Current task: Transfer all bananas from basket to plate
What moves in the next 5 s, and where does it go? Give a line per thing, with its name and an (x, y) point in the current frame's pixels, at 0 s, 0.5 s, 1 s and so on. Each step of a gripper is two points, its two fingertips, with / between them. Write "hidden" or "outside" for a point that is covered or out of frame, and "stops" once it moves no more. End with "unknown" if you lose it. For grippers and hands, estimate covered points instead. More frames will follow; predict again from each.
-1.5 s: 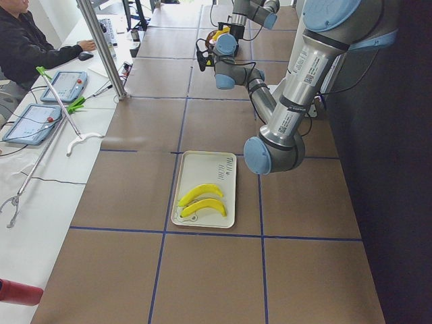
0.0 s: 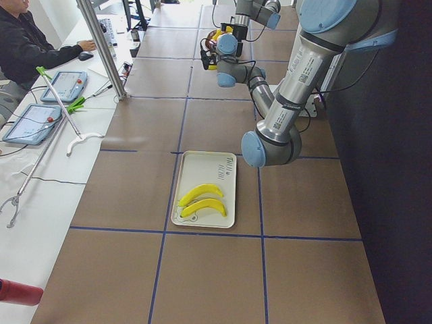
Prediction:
yellow banana: (223, 68) (216, 97) (208, 127) (205, 153) (205, 174) (204, 176) stops
robot's left gripper: (219, 69)/(218, 63) (213, 77)/(211, 71) (200, 117)/(198, 111) (199, 163)/(198, 157) (199, 176)/(197, 171) (198, 178)/(196, 164) (198, 158)/(196, 143) (203, 144)/(200, 129) (204, 141)/(201, 127) stops
robot's right gripper: (236, 65)/(234, 64) (237, 60)/(234, 59) (229, 50)/(228, 48) (221, 44)/(221, 40) (220, 43)/(219, 39) (217, 38)/(216, 32) (218, 20)/(216, 14) (229, 13)/(228, 9) (226, 19)/(228, 16) (229, 27)/(231, 24) (230, 31)/(232, 27)

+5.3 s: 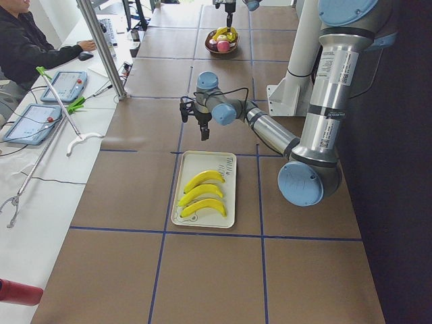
yellow banana: (225, 32) (220, 22) (208, 26) (200, 33) (205, 46) (210, 60) (214, 69) (217, 70) (214, 75) (211, 80) (209, 95)
robot's left gripper: (204, 140)/(201, 125) (204, 140)/(201, 125) (203, 137)/(200, 122) (202, 113)/(198, 98) (202, 93)/(196, 76) (205, 79)/(197, 63) (208, 74)/(200, 59) (213, 74)/(205, 61) (209, 71)/(206, 65) (206, 73)/(203, 68) (200, 103)/(197, 98)
robot's right gripper: (230, 32)/(231, 29) (227, 22)/(227, 21) (217, 16)/(217, 16) (204, 36)/(204, 35) (212, 59)/(212, 59) (222, 67)/(222, 66) (225, 69)/(224, 68) (225, 69)/(224, 68) (225, 69)/(225, 68) (228, 64)/(226, 62) (225, 51)/(224, 50)

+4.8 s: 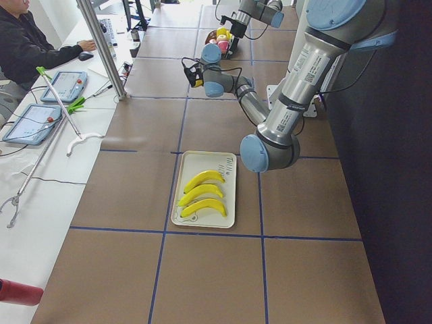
yellow banana: (210, 82) (208, 108) (207, 134) (205, 160) stops
robot's left gripper: (204, 86)/(201, 81) (196, 123)/(194, 118) (198, 156)/(196, 151) (202, 162)/(195, 149) (201, 156)/(196, 141) (188, 174)/(188, 156) (179, 216)/(184, 193) (186, 233)/(192, 208) (196, 242)/(199, 217) stops
robot's right gripper: (228, 59)/(226, 58) (220, 43)/(220, 41) (215, 35)/(214, 32) (212, 31)/(211, 27) (207, 19)/(205, 12) (204, 3)/outside outside outside outside outside outside

